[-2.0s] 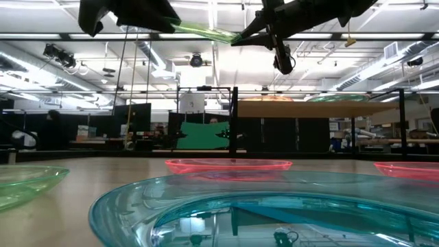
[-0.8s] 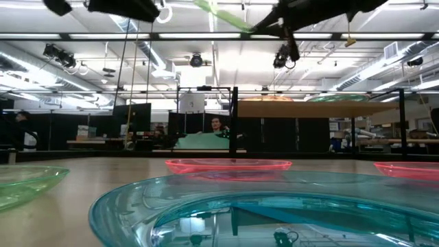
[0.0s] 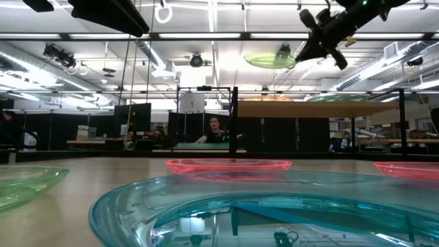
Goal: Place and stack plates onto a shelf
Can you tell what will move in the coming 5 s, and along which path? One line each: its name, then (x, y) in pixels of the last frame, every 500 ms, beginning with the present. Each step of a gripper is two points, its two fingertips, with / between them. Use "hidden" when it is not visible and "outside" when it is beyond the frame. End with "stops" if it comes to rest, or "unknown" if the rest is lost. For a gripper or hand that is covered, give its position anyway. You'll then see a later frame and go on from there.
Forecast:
green translucent plate: (270, 61) (264, 87) (265, 92) (265, 96) stops
robot's left gripper: (148, 31)/(143, 34) (148, 31)/(143, 34) (148, 31)/(143, 34) (148, 32)/(143, 34) (148, 31)/(143, 34) (148, 31)/(143, 34) (152, 37)/(149, 37) (157, 58)/(158, 55) (167, 106)/(171, 102) (175, 138)/(183, 135) (175, 152)/(184, 148)
robot's right gripper: (295, 61)/(295, 61) (287, 85)/(287, 85) (288, 91)/(288, 92) (287, 91)/(288, 92) (284, 89)/(289, 93) (282, 87)/(290, 94) (284, 71)/(291, 78) (282, 34)/(285, 46) (283, 15)/(283, 31) (291, 23)/(291, 39) (289, 24)/(288, 40)

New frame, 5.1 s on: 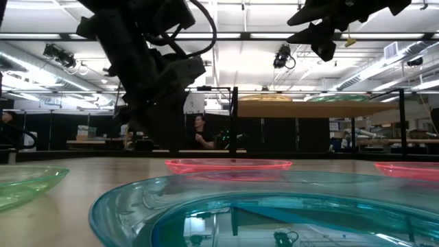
pink translucent plate: (228, 166) (226, 160) (224, 153) (223, 162) (227, 146) (234, 113) (240, 84) (244, 83) (245, 81) stops
robot's left gripper: (177, 151)/(186, 147) (180, 166)/(190, 163) (179, 172)/(186, 170) (187, 153)/(187, 153) (196, 129)/(196, 129) (203, 98)/(204, 98) (211, 81)/(211, 81) (212, 81)/(212, 81) (213, 79)/(213, 79) stops
robot's right gripper: (289, 24)/(288, 40) (289, 23)/(288, 40) (289, 23)/(288, 40) (289, 23)/(288, 40) (288, 23)/(288, 39) (283, 30)/(285, 44) (270, 41)/(273, 54) (258, 68)/(263, 78) (260, 70)/(262, 76) (260, 71)/(260, 71) (259, 70)/(259, 70)

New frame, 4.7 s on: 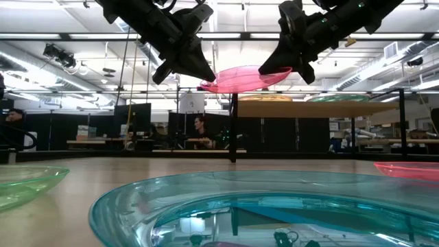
pink translucent plate: (246, 80) (248, 78) (266, 51) (291, 63) (316, 74) (333, 83) (336, 86) (336, 87) (337, 93) (338, 97) (338, 97)
robot's left gripper: (213, 79)/(214, 79) (211, 81)/(217, 75) (212, 80)/(217, 74) (212, 79)/(218, 73) (212, 80)/(218, 73) (212, 80)/(217, 73) (212, 80)/(217, 73) (212, 80)/(217, 73) (212, 80)/(217, 73) (214, 78)/(219, 71) (177, 93)/(180, 84)
robot's right gripper: (260, 71)/(260, 71) (260, 71)/(261, 72) (277, 55)/(277, 55) (305, 48)/(305, 48) (333, 59)/(334, 59) (352, 73)/(353, 73) (354, 74)/(355, 74) (354, 74)/(355, 74) (352, 74)/(357, 75) (346, 74)/(356, 76) (334, 68)/(341, 75)

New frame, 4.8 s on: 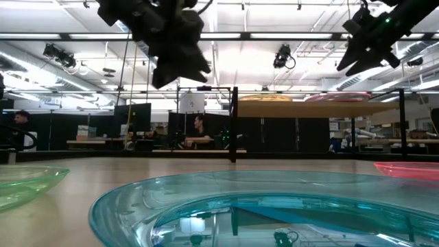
green translucent plate: (10, 186) (10, 186) (10, 186) (10, 186) (10, 186) (10, 186) (13, 149) (27, 169) (62, 162) (119, 130) (185, 93)
robot's left gripper: (205, 80)/(209, 71) (116, 105)/(114, 96) (35, 107)/(26, 97) outside outside outside outside outside (54, 147)/(54, 147) (116, 118)/(116, 118) (169, 88)/(170, 88)
robot's right gripper: (337, 71)/(346, 77) (332, 64)/(338, 73) (331, 60)/(337, 70) (331, 58)/(336, 68) (331, 57)/(336, 68) (331, 57)/(336, 68) (330, 56)/(335, 66) (322, 55)/(327, 66) (310, 60)/(314, 71) (303, 61)/(307, 73) (283, 40)/(285, 54)

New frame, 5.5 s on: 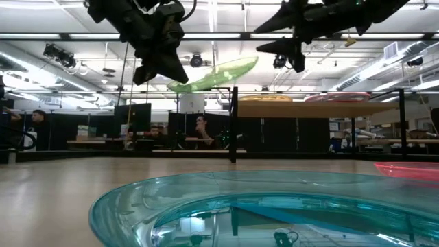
green translucent plate: (213, 75) (216, 74) (218, 72) (222, 71) (224, 71) (225, 71) (225, 64) (228, 53) (242, 33) (258, 48) (261, 77)
robot's left gripper: (186, 81)/(186, 81) (189, 79)/(189, 79) (189, 79)/(189, 79) (194, 75)/(194, 75) (194, 74)/(194, 74) (194, 76)/(197, 70) (195, 64)/(198, 57) (180, 48)/(182, 41) (161, 62)/(163, 55) stops
robot's right gripper: (256, 32)/(258, 48) (240, 50)/(244, 66) (239, 49)/(242, 62) (240, 51)/(241, 60) (240, 56)/(241, 59) (241, 57)/(241, 60) (241, 58)/(241, 59) (241, 60)/(242, 62) (256, 34)/(256, 35) (278, 47)/(278, 48) (278, 72)/(278, 73)

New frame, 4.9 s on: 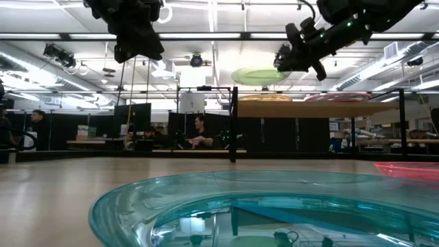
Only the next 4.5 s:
green translucent plate: (261, 76) (265, 86) (265, 86) (265, 90) (265, 94) stops
robot's right gripper: (278, 69)/(278, 70) (279, 80)/(280, 81) (280, 81)/(280, 82) (281, 82)/(282, 83) (281, 82)/(283, 84) (279, 81)/(285, 85) (276, 55)/(280, 62) (280, 17)/(278, 29) (345, 35)/(339, 52) (384, 54)/(374, 69)

